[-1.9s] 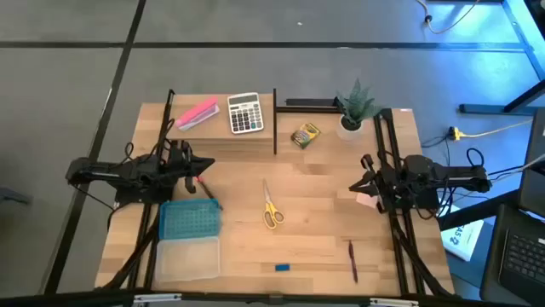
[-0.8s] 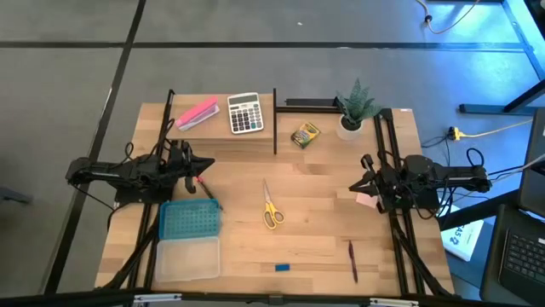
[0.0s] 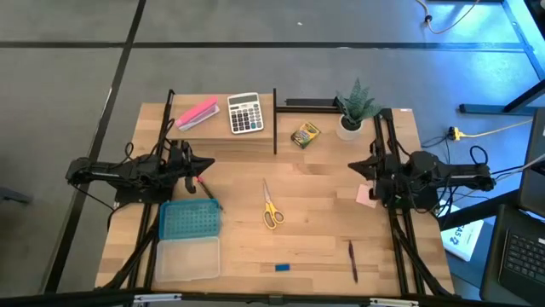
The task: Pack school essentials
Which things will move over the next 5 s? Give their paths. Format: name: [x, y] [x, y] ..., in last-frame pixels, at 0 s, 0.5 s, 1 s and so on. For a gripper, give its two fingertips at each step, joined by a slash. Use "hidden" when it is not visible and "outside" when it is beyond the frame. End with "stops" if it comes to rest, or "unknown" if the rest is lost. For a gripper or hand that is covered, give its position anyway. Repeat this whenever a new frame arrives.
robot's left gripper: [215, 161]/[215, 161] [215, 161]/[215, 161] [208, 157]/[208, 158] [221, 159]/[221, 159] [226, 176]/[226, 176] [222, 181]/[222, 181] stops
robot's right gripper: [348, 165]/[348, 164] [334, 151]/[334, 151] [315, 161]/[315, 161] [324, 178]/[324, 178] [325, 191]/[325, 191] [312, 201]/[314, 195] [290, 209]/[296, 203] [279, 214]/[285, 208] [279, 217]/[285, 211] stops

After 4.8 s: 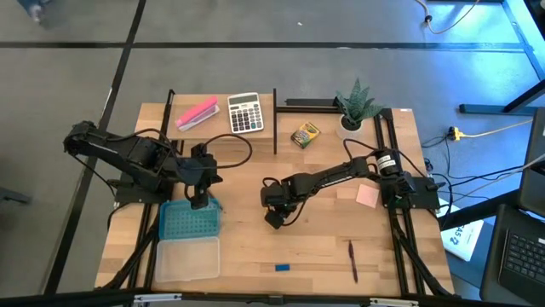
robot's left gripper: [222, 181]/[222, 181] [222, 181]/[222, 181] [209, 195]/[209, 195] [194, 211]/[194, 211] [187, 246]/[187, 246] [185, 237]/[185, 237] [199, 222]/[199, 222] [192, 229]/[192, 229] [178, 255]/[178, 255] [198, 259]/[198, 259] [216, 251]/[216, 251]
robot's right gripper: [282, 213]/[283, 212] [282, 212]/[283, 211] [285, 205]/[285, 205] [285, 206]/[286, 205] [285, 206]/[286, 205] [285, 207]/[286, 205] [285, 207]/[286, 205] [281, 199]/[282, 198] stops

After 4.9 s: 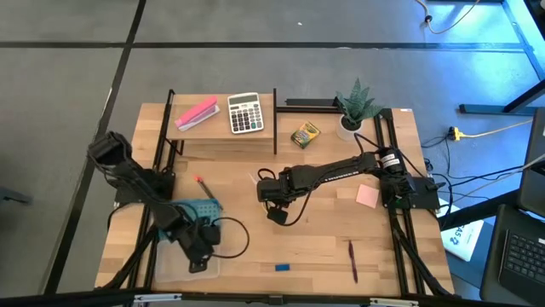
yellow-handled scissors: [267, 197] [266, 197] [264, 199] [254, 203] [241, 209] [221, 219] [215, 231] [215, 240] [220, 243] [228, 241] [233, 238]
teal and clear pencil case: [188, 240] [197, 238] [204, 237] [204, 237] [204, 237] [204, 237] [204, 237] [204, 237] [206, 237] [213, 239] [222, 243]
robot's left gripper: [214, 252]/[214, 252] [226, 242]/[226, 242] [231, 238]/[231, 238] [213, 228]/[213, 228] [197, 216]/[197, 216] [187, 208]/[187, 208] [184, 203]/[184, 203] stops
robot's right gripper: [278, 199]/[279, 197] [279, 199]/[280, 197] [281, 199]/[281, 197] [270, 202]/[269, 200] [258, 204]/[257, 202] [232, 217]/[232, 215] [225, 229]/[224, 227] [222, 236]/[221, 234] [230, 236]/[229, 234] [239, 235]/[238, 233] [245, 232]/[244, 230]

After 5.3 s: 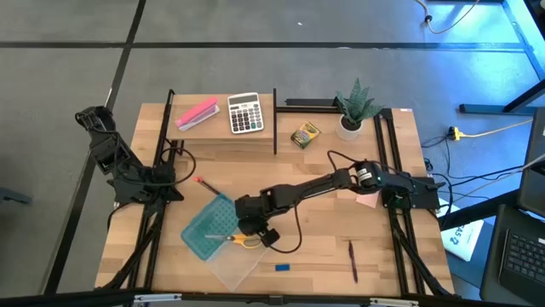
yellow-handled scissors: [238, 240] [242, 242] [246, 244] [248, 246] [250, 246] stops
robot's left gripper: [184, 200]/[184, 200] [187, 206]/[187, 206] [187, 206]/[187, 206] [187, 206]/[187, 206] [187, 206]/[187, 206] [187, 206]/[187, 206] [190, 202]/[190, 202] [196, 203]/[196, 203] [216, 199]/[216, 199] [237, 187]/[237, 187] [241, 178]/[241, 178]
robot's right gripper: [248, 230]/[247, 229] [253, 235]/[252, 233] [253, 232]/[251, 231] [256, 232]/[254, 231] [257, 233]/[253, 230] [253, 226]/[250, 221] [267, 211]/[266, 205] [288, 189]/[288, 183] [313, 162]/[315, 157] [322, 148]/[327, 146] [309, 136]/[314, 136]

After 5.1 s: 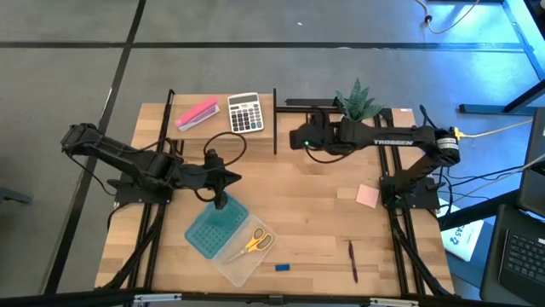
crayon box: hidden [305, 135] [305, 135] [305, 135] [305, 135] [305, 145] [306, 153] [306, 153] [306, 154] [306, 165] [305, 180]
robot's right gripper: [306, 132]/[311, 131] [305, 128]/[309, 128] [305, 132]/[309, 131] [302, 138]/[306, 136] [304, 143]/[308, 141] [302, 152]/[306, 150] [307, 170]/[310, 168] [303, 150]/[306, 147] [305, 154]/[308, 151] [306, 166]/[309, 163] [303, 186]/[306, 182]

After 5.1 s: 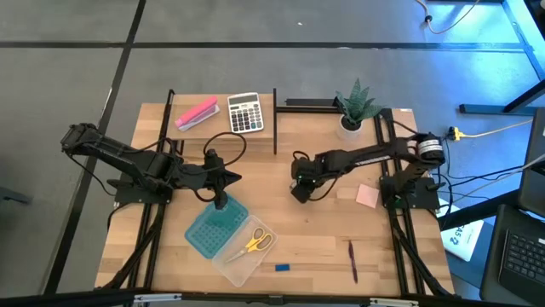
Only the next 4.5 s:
crayon box: [305, 182] [307, 183] [307, 183] [307, 183] [308, 183] [308, 183] [308, 183] [310, 177] [313, 165] [301, 165]
robot's right gripper: [304, 186]/[307, 183] [317, 174]/[320, 171] [327, 176]/[329, 175] [324, 174]/[329, 172] [316, 175]/[320, 172] [315, 178]/[318, 176] [316, 178]/[317, 177] [316, 174]/[316, 173] [318, 161]/[318, 161] [306, 164]/[306, 164]

